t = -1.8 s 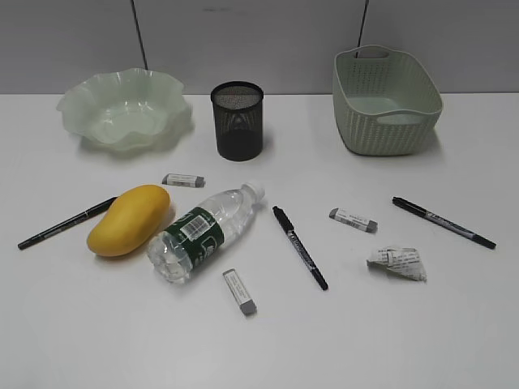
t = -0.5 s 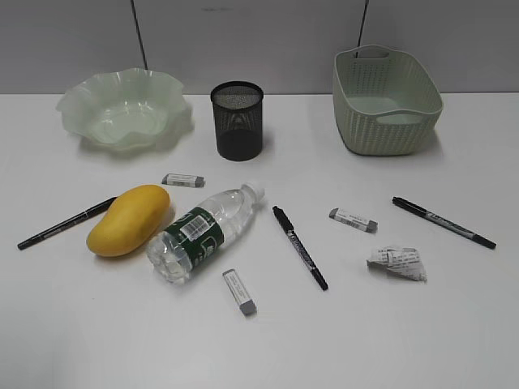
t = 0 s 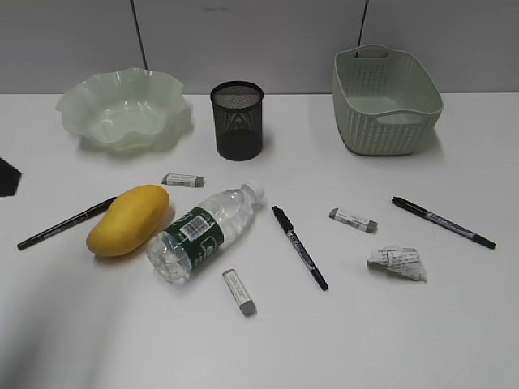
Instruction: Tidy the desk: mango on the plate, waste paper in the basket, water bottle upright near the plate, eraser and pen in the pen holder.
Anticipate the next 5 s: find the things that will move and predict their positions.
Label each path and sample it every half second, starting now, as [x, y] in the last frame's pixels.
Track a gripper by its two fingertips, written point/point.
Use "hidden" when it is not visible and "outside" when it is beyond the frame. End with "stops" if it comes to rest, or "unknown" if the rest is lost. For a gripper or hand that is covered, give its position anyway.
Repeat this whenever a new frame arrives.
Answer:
yellow mango: [129, 220] [129, 220] [129, 220] [125, 219] [118, 185] [101, 81] [113, 87] [123, 98] [131, 109] stops
robot's left gripper: outside/[7, 183] [65, 194]/[109, 205] [93, 213]/[133, 225] [103, 232]/[141, 244] [104, 219]/[138, 229] [87, 101]/[124, 107] [99, 91]/[131, 94] [106, 109]/[143, 112] [89, 76]/[129, 79] [58, 94]/[91, 93] [3, 124]/[42, 122]

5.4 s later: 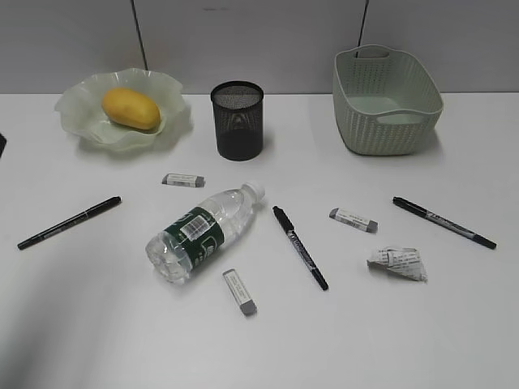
crumpled printed paper: [399, 263] [399, 263] [399, 263] [399, 263] [399, 263] [399, 263] [399, 263] [393, 254] [384, 192] [380, 83] [392, 57]
robot's right gripper: outside outside outside outside [497, 240]/outside [405, 243]/[441, 219] [399, 270]/[418, 233] [389, 272]/[401, 248] [386, 241]/[393, 231] [378, 96]/[388, 90] [390, 64]/[400, 60]

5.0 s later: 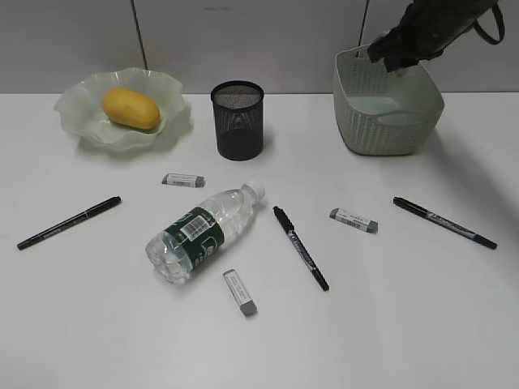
crumpled printed paper: [393, 55] [374, 116] [375, 122] stops
robot's left gripper: outside outside outside outside outside outside outside outside outside/[22, 157] [131, 146]/[178, 170] [185, 161]/[225, 184]
robot's right gripper: [389, 66]/[400, 63] [378, 76]/[416, 65] [410, 90]/[451, 82] [445, 70]/[491, 63] outside outside stops

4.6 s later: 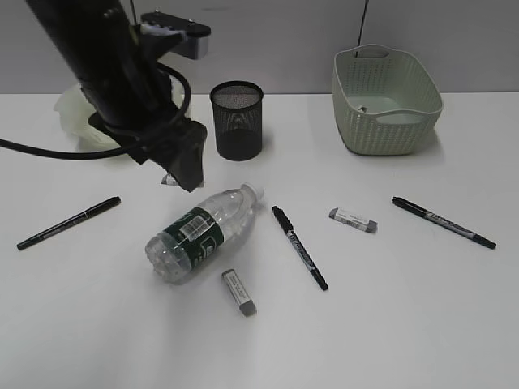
clear water bottle with green label: [205, 232] [205, 232] [205, 232] [204, 232] [210, 217] [208, 146] [93, 95] [12, 73] [9, 96] [24, 134] [38, 141]
robot's left gripper: [148, 156]/[191, 181] [193, 174]/[232, 198] [194, 204]/[231, 231] [192, 216]/[226, 243] [205, 205]/[231, 224] [203, 143]/[234, 161] [93, 56]/[134, 66] outside/[13, 59] outside [6, 129]/[42, 125] [28, 136]/[62, 133]

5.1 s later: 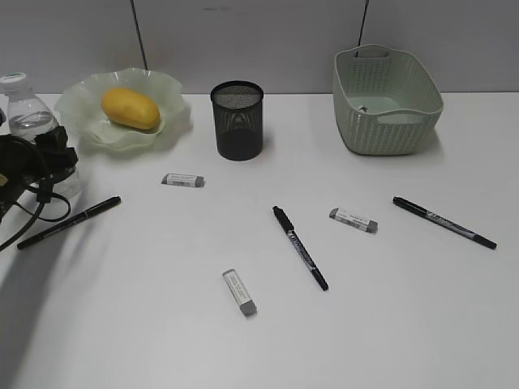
robot's left gripper: [28, 137]/[63, 133] [22, 146]/[65, 142] [2, 169]/[49, 165] outside/[16, 185] outside outside stops
robot's right gripper: outside outside outside outside outside outside outside outside outside [478, 194]/[507, 169] [439, 189]/[455, 170]

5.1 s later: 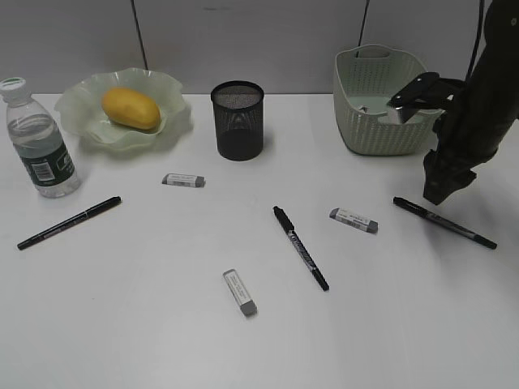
black marker pen: [444, 223] [444, 223] [443, 223] [427, 211] [364, 150] [309, 121] [254, 93] [239, 102] [243, 108] [249, 111] [250, 111]
robot's right gripper: [435, 198]/[449, 180] [413, 214]/[425, 197] [408, 218]/[419, 204] [405, 203]/[409, 197] [322, 104]/[328, 100] outside [218, 26]/[226, 22] [211, 58]/[233, 48] [222, 86]/[244, 73] [312, 116]/[337, 100] [408, 114]/[445, 100]

